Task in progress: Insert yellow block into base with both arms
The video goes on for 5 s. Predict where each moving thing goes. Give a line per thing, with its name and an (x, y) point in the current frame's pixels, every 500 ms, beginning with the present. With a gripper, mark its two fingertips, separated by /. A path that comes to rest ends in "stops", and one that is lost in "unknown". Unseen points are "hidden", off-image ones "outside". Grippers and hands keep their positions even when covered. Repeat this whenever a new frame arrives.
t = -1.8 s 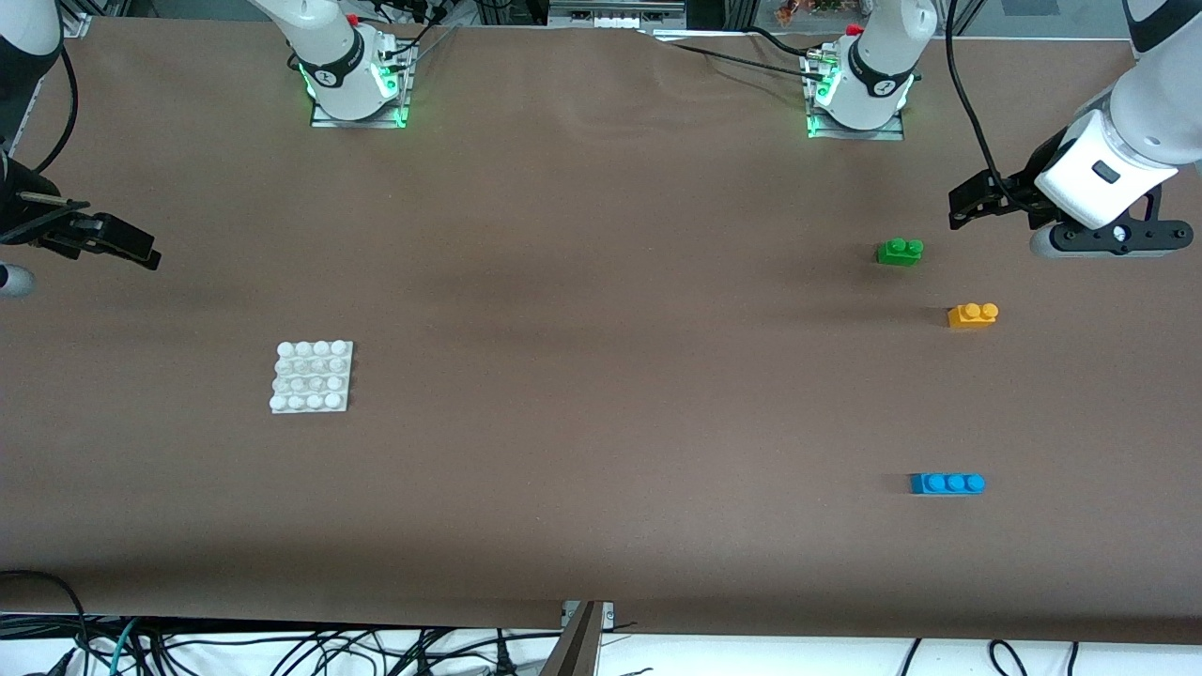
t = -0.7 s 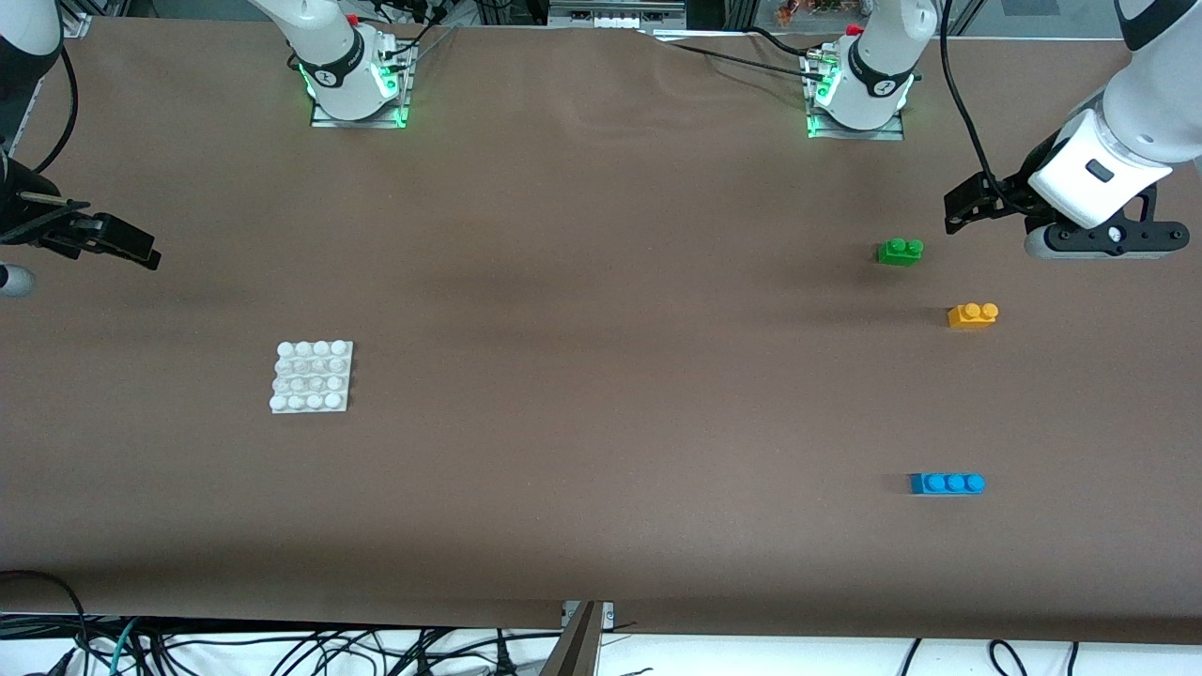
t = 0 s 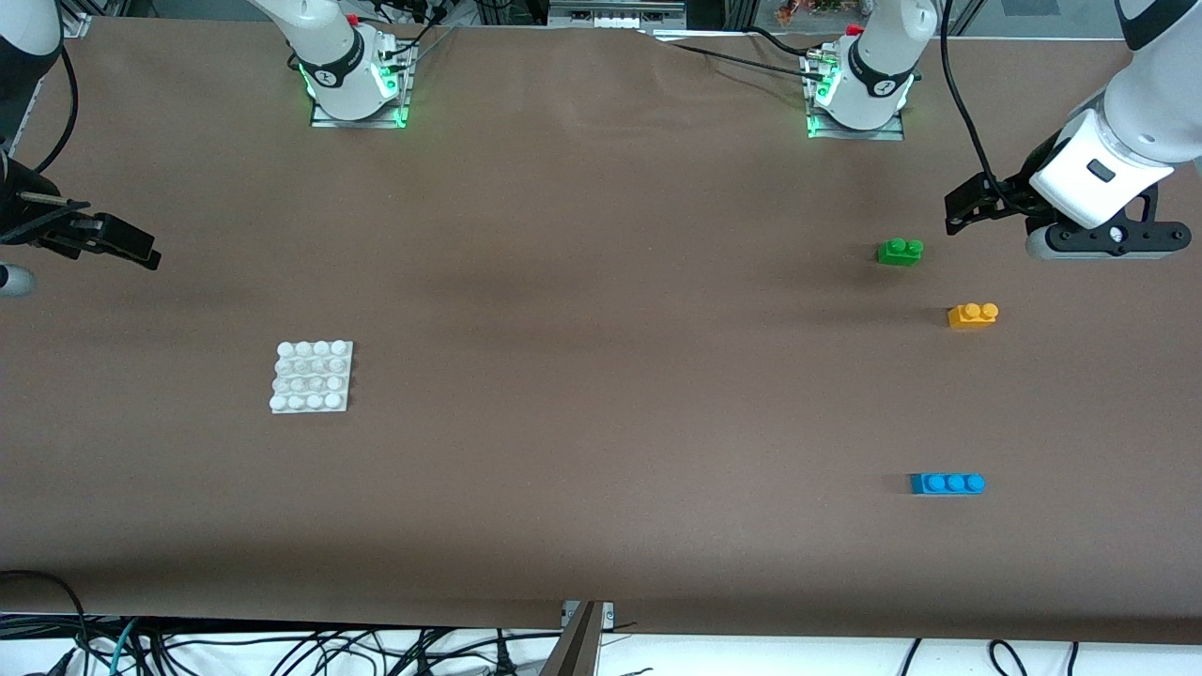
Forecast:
robot's right gripper: (81, 252)/(152, 262) (81, 252)/(152, 262) (81, 252)/(153, 262) (81, 252)/(153, 262) (81, 252)/(153, 262) (91, 258)/(161, 268) (159, 315)/(220, 324) (201, 368)/(255, 378) (224, 383)/(270, 390) (248, 382)/(289, 390) (265, 374)/(306, 381)

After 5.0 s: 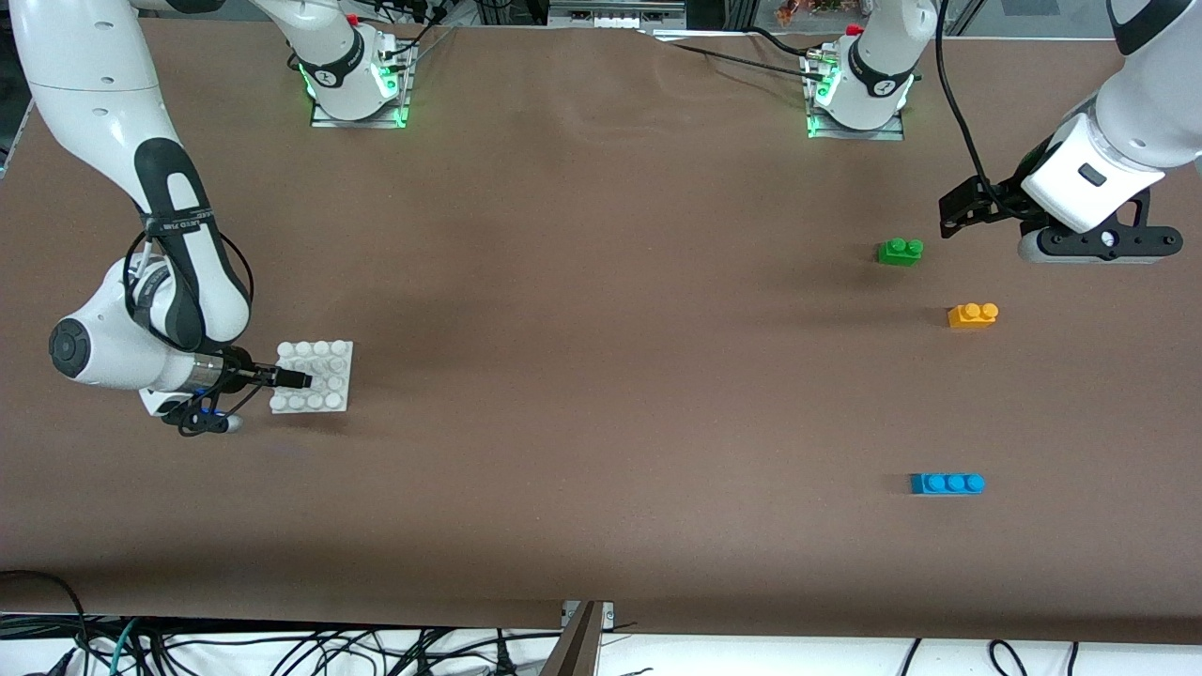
white studded base: (312, 376) (312, 376) (312, 376) (312, 376) (313, 376) (314, 376) (330, 376) (348, 376) (368, 376) (392, 377) (410, 377)
robot's right gripper: (265, 374)/(306, 381) (262, 374)/(303, 377) (262, 371)/(303, 374) (270, 370)/(303, 372) (277, 370)/(303, 371) (278, 370)/(304, 371) (295, 371)/(321, 371) (313, 370)/(340, 371) (330, 370)/(357, 371) (356, 370)/(383, 372) (369, 371)/(396, 373)

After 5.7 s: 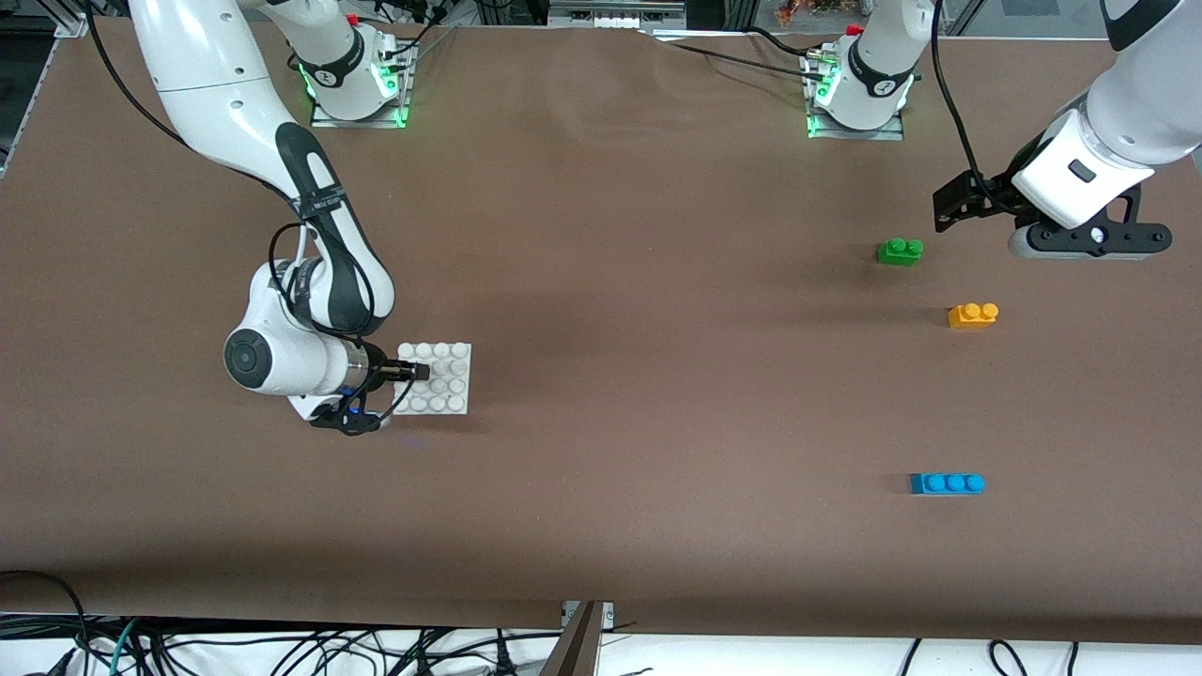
white studded base: (432, 377) (458, 377) (484, 374) (503, 372) (527, 371) (546, 368) (562, 366) (573, 366) (587, 364) (602, 363) (618, 360)
robot's right gripper: (395, 371)/(423, 373) (421, 370)/(449, 372) (447, 366)/(476, 368) (465, 365)/(494, 368) (490, 364)/(520, 366) (510, 362)/(540, 363) (523, 363)/(553, 363) (534, 362)/(565, 362) (553, 360)/(583, 361) (564, 358)/(594, 359) (582, 355)/(613, 355)

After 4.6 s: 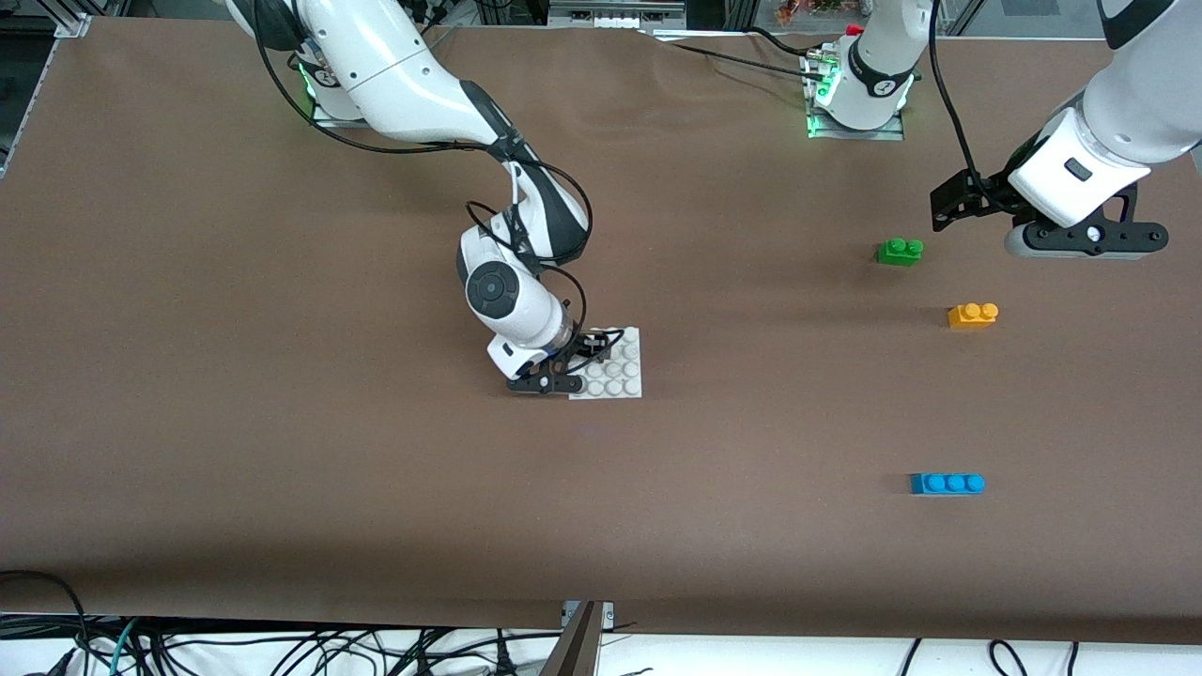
white studded base: (605, 362) (622, 359) (629, 358) (634, 358) stops
robot's right gripper: (568, 358)/(599, 358) (585, 354)/(616, 354) (603, 352)/(635, 351) (596, 350)/(642, 350) (596, 350)/(642, 350) (596, 350)/(642, 350) (576, 347)/(622, 346) (549, 354)/(597, 353) (520, 356)/(569, 355) (484, 358)/(534, 355) (455, 361)/(507, 358)

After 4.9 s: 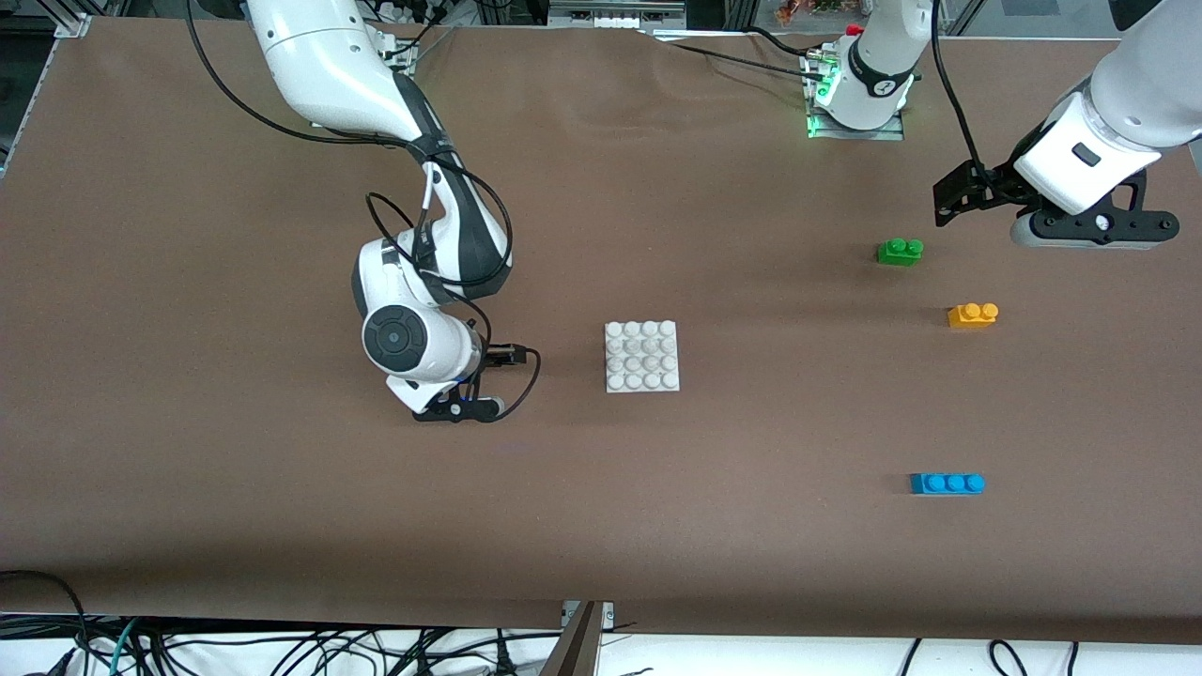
robot's left gripper: (940, 219)/(1015, 221) (940, 219)/(1015, 221) (940, 219)/(1015, 221) (940, 219)/(1015, 221) (942, 219)/(1017, 221) (958, 234)/(1031, 232) (961, 262)/(1031, 259) (958, 289)/(1026, 285) (962, 317)/(1025, 313) (976, 328)/(1036, 326) (969, 327)/(1027, 325)
robot's right gripper: (459, 361)/(510, 358) (426, 360)/(479, 360) (377, 365)/(432, 364) (283, 362)/(343, 363) (185, 323)/(249, 324) (78, 224)/(150, 233) (77, 235)/(147, 244) stops

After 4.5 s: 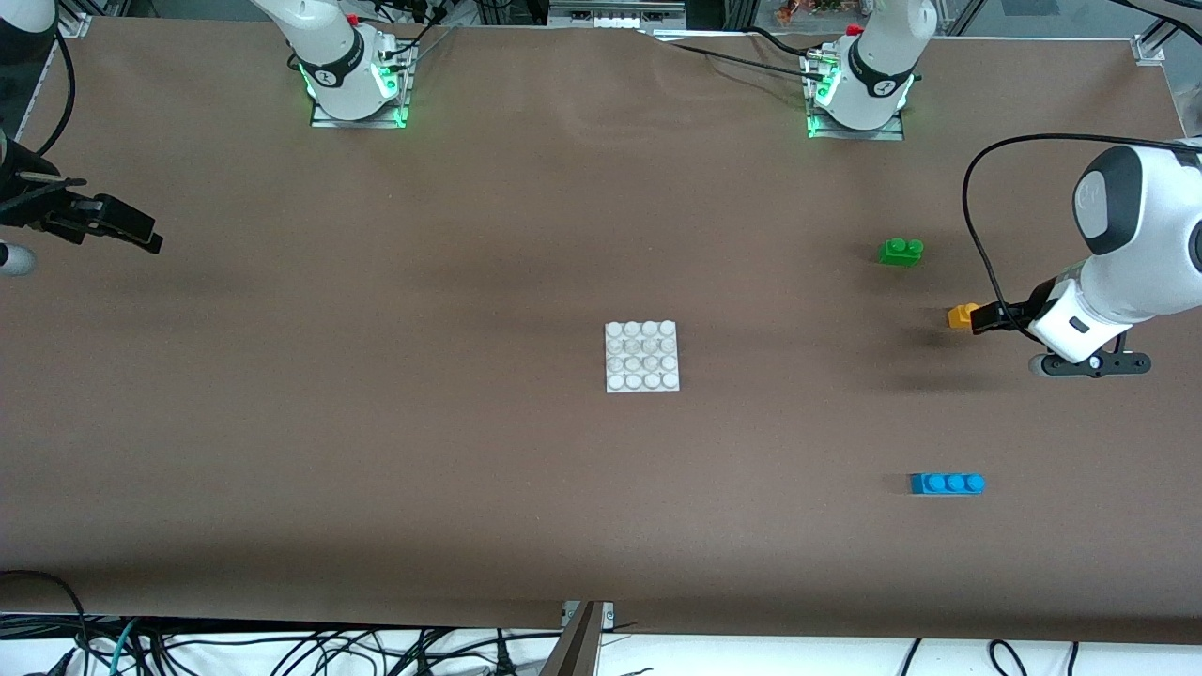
robot's left gripper: (977, 327)/(1036, 325) (969, 327)/(1026, 325) (976, 326)/(1034, 325) (975, 327)/(1030, 325) (969, 333)/(1021, 332) (965, 337)/(1015, 337) (962, 332)/(1011, 331) (956, 327)/(1003, 325) stops

